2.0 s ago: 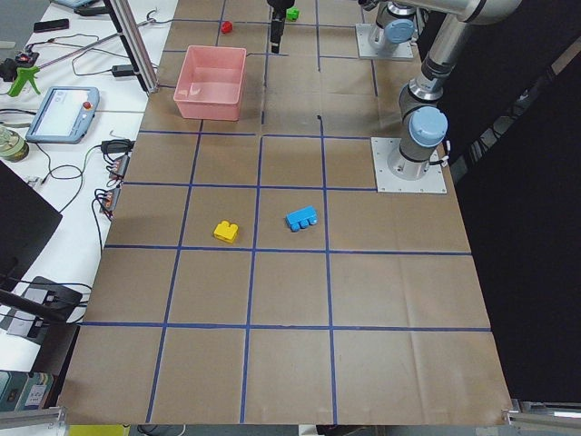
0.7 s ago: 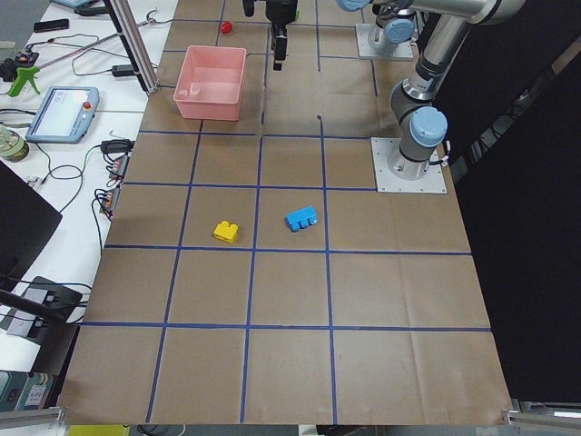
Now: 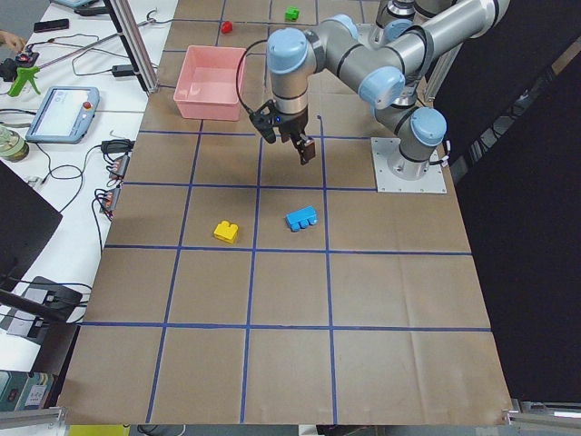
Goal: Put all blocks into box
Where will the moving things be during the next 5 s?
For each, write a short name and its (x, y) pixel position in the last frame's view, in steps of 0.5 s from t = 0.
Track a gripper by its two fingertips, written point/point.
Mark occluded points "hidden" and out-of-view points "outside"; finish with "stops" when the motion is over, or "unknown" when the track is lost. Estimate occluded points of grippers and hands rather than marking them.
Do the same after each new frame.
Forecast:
blue block: (301, 219) (301, 219) (302, 219) (302, 217) (302, 216) (291, 205) (274, 186) (256, 158) (224, 110) (221, 105) (217, 100)
robot's left gripper: (305, 164)/(287, 144) (313, 206)/(296, 187) (307, 226)/(292, 207) (302, 232)/(288, 213) (302, 227)/(293, 215) (289, 217)/(287, 214) (262, 184)/(262, 183) (232, 143)/(232, 141) (209, 95)/(210, 94) (209, 85)/(209, 84) (208, 88)/(211, 80)
robot's right gripper: outside outside outside outside outside outside (301, 8)/(286, 3) (299, 13)/(284, 9) (300, 16)/(284, 12) stops

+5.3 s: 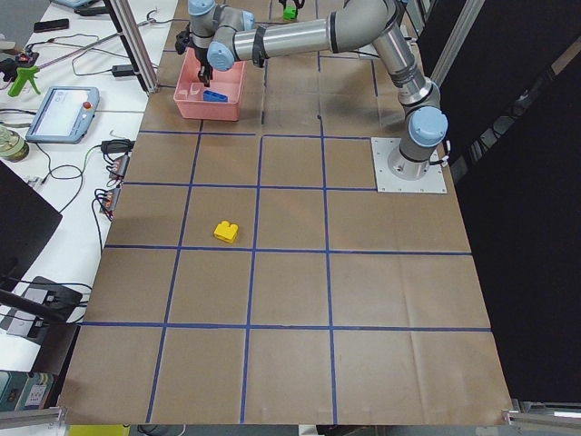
yellow block: (226, 232) (226, 232) (226, 232) (226, 232) (225, 232) (224, 233) (223, 234) (212, 197) (203, 155) (207, 111) (212, 75)
green block: (290, 13) hidden hidden hidden hidden hidden (229, 77) stops
robot's left gripper: (206, 88)/(211, 74) (211, 118)/(212, 100) (222, 179)/(227, 158) (216, 226)/(229, 204) (218, 244)/(233, 223) (222, 245)/(236, 224) (223, 242)/(233, 228) (215, 225)/(225, 212) (198, 159)/(208, 148) (202, 100)/(206, 89) (213, 81)/(217, 71)
robot's right gripper: (296, 16)/(286, 14) (287, 2)/outside outside outside (242, 13)/(234, 6) (234, 52)/(227, 44) (234, 70)/(226, 62) (226, 50)/(216, 39) (225, 22)/(214, 12) (233, 13)/(220, 6) (237, 23)/(223, 18)

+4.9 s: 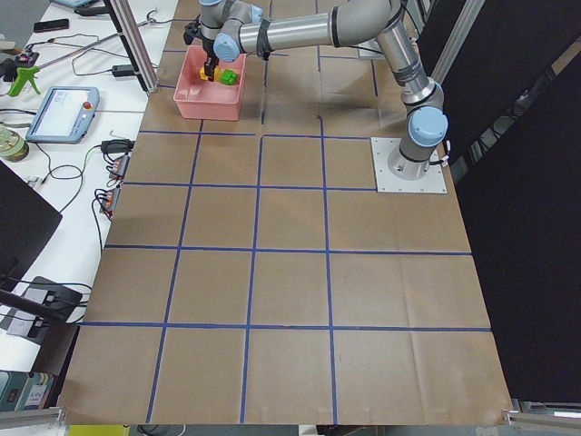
yellow block: (210, 74) (222, 83) (231, 89) stops
red block: hidden hidden hidden (224, 23) (217, 9) (217, 18) (221, 42) (226, 60) (231, 74) (236, 85) (236, 85)
robot's left gripper: (212, 82)/(216, 72) (215, 79)/(222, 68) (217, 72)/(224, 57) (243, 71)/(247, 54) (263, 78)/(265, 61) stops
robot's right gripper: (237, 22)/(223, 17) (235, 29)/(221, 24) (235, 32)/(223, 28) (230, 32)/(225, 30) (221, 17)/(215, 14) (220, 17)/(215, 13) (227, 52)/(221, 48) (230, 75)/(223, 70) (232, 59)/(219, 49) (241, 18)/(234, 7) outside

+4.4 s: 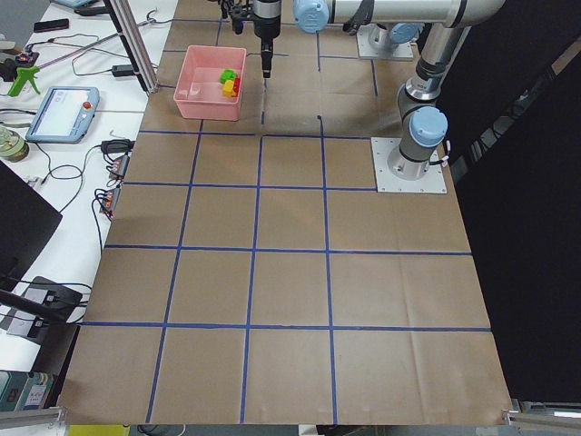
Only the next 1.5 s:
robot's right gripper: (238, 26)/(230, 15) outside outside outside

